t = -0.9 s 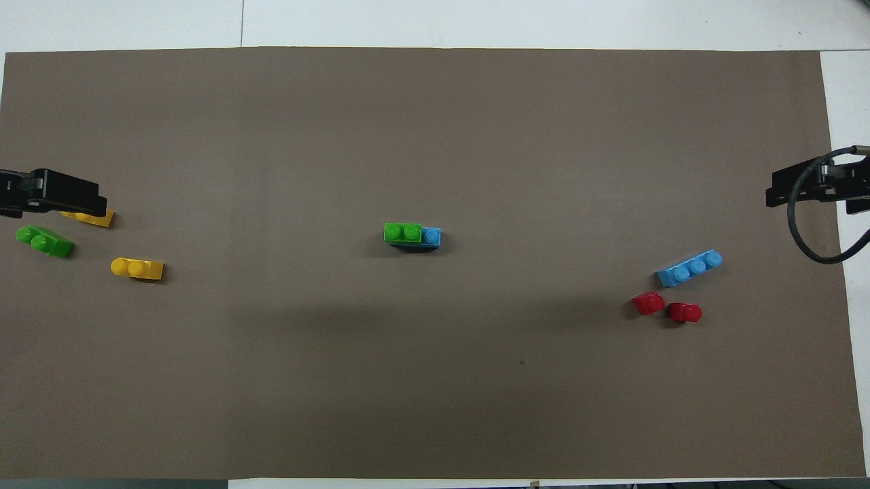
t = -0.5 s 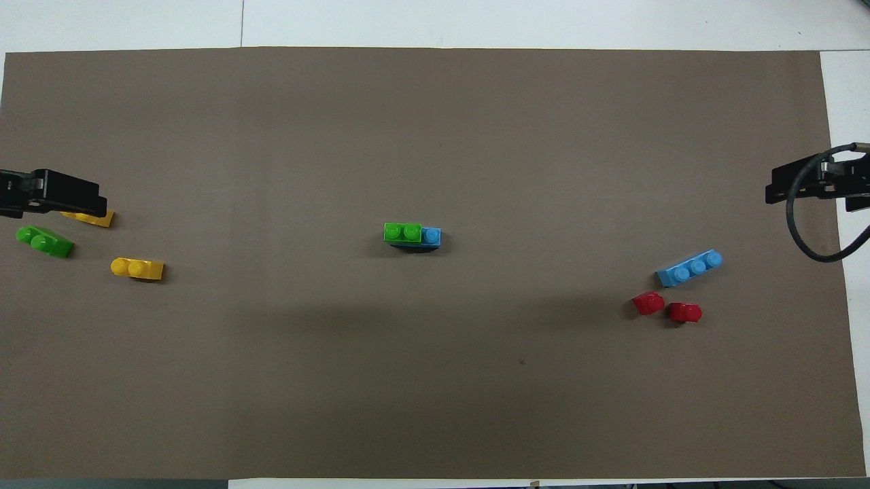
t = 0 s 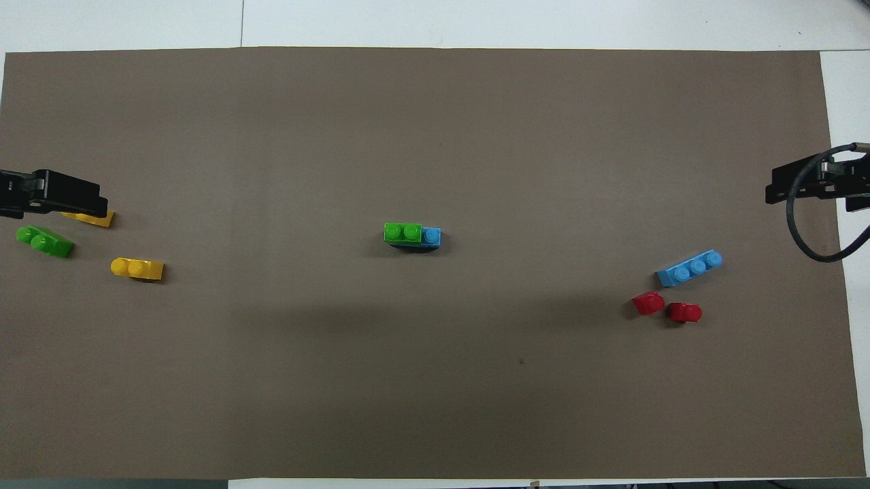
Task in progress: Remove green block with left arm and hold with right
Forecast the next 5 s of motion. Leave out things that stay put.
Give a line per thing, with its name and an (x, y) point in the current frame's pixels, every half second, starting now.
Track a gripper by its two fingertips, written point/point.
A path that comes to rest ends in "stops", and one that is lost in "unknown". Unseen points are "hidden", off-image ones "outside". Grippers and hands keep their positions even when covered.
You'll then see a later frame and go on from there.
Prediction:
robot's left gripper: (102, 211)/(24, 212) (125, 234)/(51, 234) (202, 240)/(133, 258) (278, 228)/(231, 273) (345, 220)/(325, 276) (374, 214)/(366, 268) (380, 198)/(383, 250) (382, 190)/(387, 240) (380, 196)/(389, 245) (391, 207)/(399, 256) (396, 208)/(402, 245)
robot's right gripper: (843, 201)/(768, 187) (720, 206)/(667, 163) (581, 215)/(559, 162) (513, 235)/(504, 182) (468, 242)/(465, 193) (444, 253)/(441, 205) (439, 254)/(437, 210) (437, 238)/(436, 221) stops

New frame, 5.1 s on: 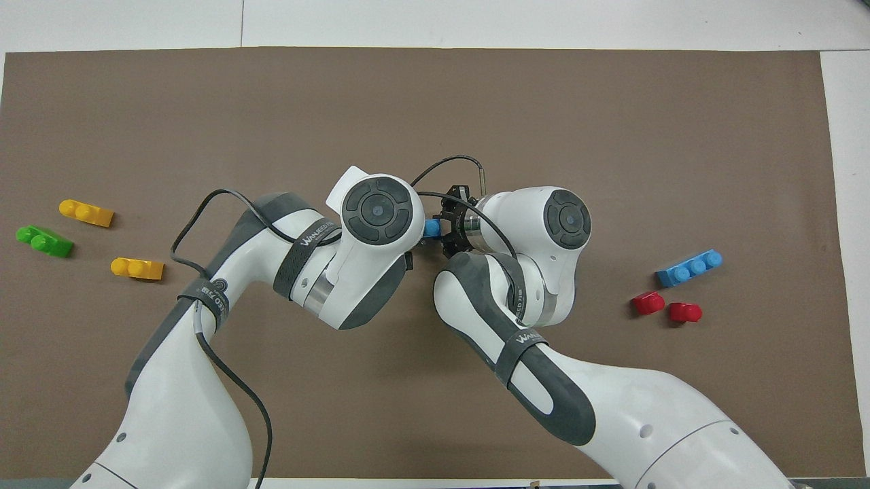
green block: hidden hidden (318, 197) (261, 187) (175, 179) (163, 178) (159, 175) stops
long blue block: (415, 228) (416, 227) (432, 214) (531, 204) (646, 211) (643, 221) (632, 225) stops
robot's left gripper: (397, 212)/(401, 241) (397, 217)/(400, 235) (349, 198)/(351, 219) (257, 171)/(255, 191) (169, 165)/(163, 184) (160, 163)/(152, 180) (156, 160)/(148, 175) (162, 147)/(137, 186) (158, 126)/(126, 163) (146, 115)/(98, 147) (129, 145)/(66, 162)
robot's right gripper: (438, 235)/(437, 218) (438, 234)/(438, 217) (442, 230)/(441, 213) (547, 196)/(543, 177) (665, 211)/(660, 194) (662, 221)/(657, 204) (656, 230)/(648, 201) (690, 231)/(669, 185) (767, 223)/(715, 189) (842, 221)/(768, 211) (860, 222)/(783, 216)

